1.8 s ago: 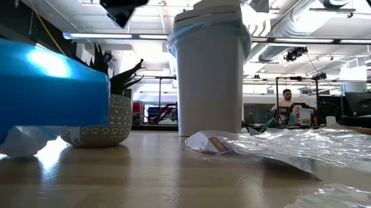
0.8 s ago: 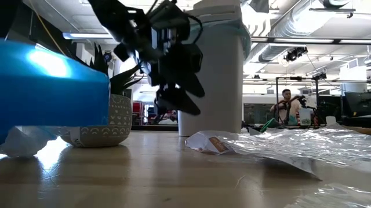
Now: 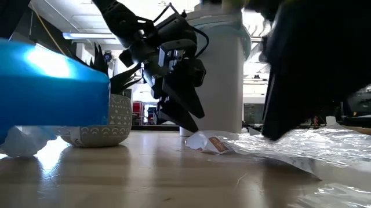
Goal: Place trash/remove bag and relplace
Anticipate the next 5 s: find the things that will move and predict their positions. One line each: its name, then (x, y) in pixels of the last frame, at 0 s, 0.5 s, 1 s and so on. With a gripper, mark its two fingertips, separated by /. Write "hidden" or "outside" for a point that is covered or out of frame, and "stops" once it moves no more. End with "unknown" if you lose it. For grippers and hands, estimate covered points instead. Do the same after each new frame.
white wrapper with brown label: (211, 143) (202, 142) (202, 142) (197, 138) (196, 124) hidden hidden hidden hidden hidden hidden
plastic bag with warning text: (296, 148) (277, 142) (277, 142) (281, 142) (282, 142) (287, 144) (292, 145) (296, 146) stops
flat white packaging sheet: (301, 161) (264, 156) (264, 156) (268, 157) (269, 157) (270, 157) stops
robot's left gripper: (195, 129)/(201, 118) (195, 132)/(200, 122) (203, 144)/(208, 134) (204, 135)/(204, 128) (206, 112)/(206, 112) (206, 57)/(206, 57) outside outside (197, 15)/(197, 15) (196, 19)/(197, 16) outside
robot's right gripper: (266, 135)/(268, 122) (224, 156)/(228, 143) (225, 157)/(229, 143) (229, 156)/(233, 143) (235, 152)/(240, 139) (244, 142)/(249, 128) (240, 139)/(245, 125) (236, 135)/(242, 123) (230, 129)/(238, 118) stops

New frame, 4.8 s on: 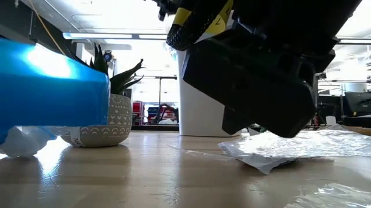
clear plastic bag: (336, 198) (336, 198) (336, 198) (336, 198) (336, 198) (336, 198) (334, 198) (331, 198) (328, 198) stops
robot's left gripper: (194, 10)/(196, 5) outside (113, 25)/(110, 19) (112, 20)/(108, 12) (112, 17)/(109, 9) (113, 18)/(110, 10) stops
robot's right gripper: (228, 128)/(237, 117) (212, 92)/(221, 85) outside outside outside outside outside outside outside outside outside

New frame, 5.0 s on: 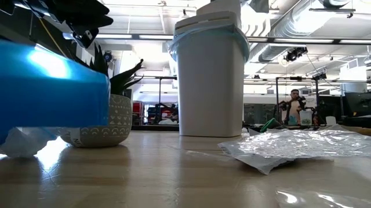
clear plastic bag: (328, 198) (328, 198) (328, 191) (328, 185) (328, 179) (322, 34) hidden hidden hidden hidden hidden
clear plastic bag: hidden hidden hidden hidden (322, 193) (312, 186) stops
robot's left gripper: (113, 20)/(110, 12) (113, 20)/(110, 12) (113, 20)/(110, 12) (113, 20)/(110, 12) (113, 20)/(110, 12) (113, 20)/(110, 12) (113, 20)/(110, 12) (113, 20)/(110, 13) (108, 31)/(105, 24) stops
robot's right gripper: outside outside outside outside outside (314, 43)/(314, 43) outside outside (207, 31)/(207, 31) (209, 34)/(212, 35) (203, 19)/(211, 22)

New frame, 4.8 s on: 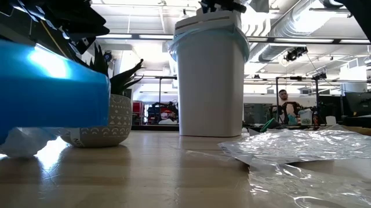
clear plastic bag: (312, 186) (312, 186) (312, 186) (312, 186) (309, 183) (309, 174) hidden hidden (221, 5) hidden hidden
robot's left gripper: (109, 30)/(106, 23) (108, 33)/(105, 26) (113, 51)/(110, 46) (116, 60)/(113, 54) (116, 60)/(114, 54) (118, 56)/(116, 50) (118, 56)/(115, 49) (119, 52)/(117, 45) stops
robot's right gripper: (205, 30)/(213, 32) outside outside outside/(342, 77) outside outside (269, 30)/(269, 30) outside (209, 16)/(209, 16) (215, 31)/(217, 32) (210, 20)/(217, 24)

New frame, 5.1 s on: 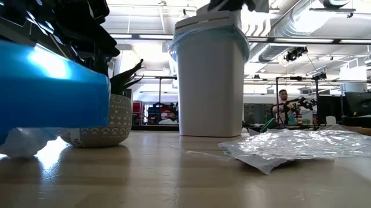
plastic bag with warning text: (296, 147) (296, 147) (296, 147) (296, 147) (296, 147) (296, 146) (296, 120) hidden hidden hidden hidden
flat white packaging sheet: (272, 158) (272, 158) (272, 158) (272, 158) (272, 158) (272, 159) (275, 155) (265, 153) (259, 153) stops
robot's left gripper: (119, 52)/(116, 45) (119, 52)/(116, 45) (121, 49)/(119, 42) (122, 48)/(119, 41) stops
robot's right gripper: (208, 10)/(215, 15) outside outside (279, 67)/(282, 75) (292, 129)/(295, 125) (301, 173)/(305, 167) (305, 134)/(305, 134) outside outside (218, 16)/(218, 16) (218, 38)/(218, 38)

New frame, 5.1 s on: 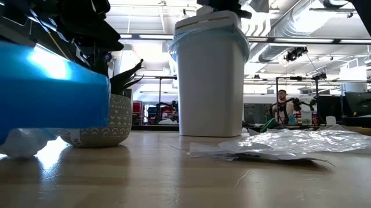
flat white packaging sheet: (259, 153) (259, 153) (259, 153) (259, 153) (258, 153) (256, 155) (258, 156) (260, 158) (260, 158) (259, 159) (262, 161)
translucent plastic wrapper: (268, 146) (268, 146) (268, 146) (268, 146) (268, 146) (267, 147) (265, 148) (264, 148) (264, 148) (263, 145) (262, 129)
robot's right gripper: (218, 39)/(218, 39) (214, 36)/(220, 37) outside outside (212, 96)/(222, 105) (226, 164)/(234, 163) (226, 142)/(226, 142) (220, 95)/(220, 95) (232, 127)/(242, 125) (241, 155)/(251, 154) (246, 143)/(246, 143)

